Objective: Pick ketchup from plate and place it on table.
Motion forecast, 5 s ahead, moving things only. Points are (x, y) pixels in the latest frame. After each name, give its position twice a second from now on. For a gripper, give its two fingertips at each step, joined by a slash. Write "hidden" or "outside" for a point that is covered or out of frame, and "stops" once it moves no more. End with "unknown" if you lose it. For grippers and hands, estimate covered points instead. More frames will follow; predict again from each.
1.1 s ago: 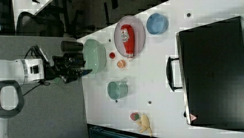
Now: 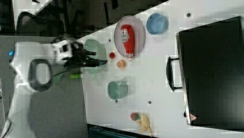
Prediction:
red ketchup bottle: (128, 40) (128, 40) (128, 40) (128, 40) (128, 40) (128, 40) (124, 38) (120, 42) (125, 56) (130, 69) (138, 78)
black robot gripper: (107, 62)/(96, 54) (121, 56)/(114, 52) (127, 47)/(122, 44) (130, 41)/(124, 40) (133, 42)/(127, 41) (136, 42)/(130, 41) (132, 40)/(126, 39) (128, 46)/(121, 45) (133, 60)/(126, 58) (138, 74)/(131, 72) (143, 81)/(135, 78)

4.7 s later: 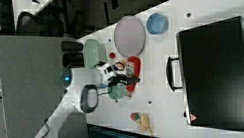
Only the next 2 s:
red ketchup bottle: (132, 75) (142, 80) (147, 83) stops
black robot gripper: (140, 80)/(133, 78) (145, 82)/(136, 78) (138, 81)/(128, 74) (113, 81)/(102, 70) (82, 90)/(72, 74)

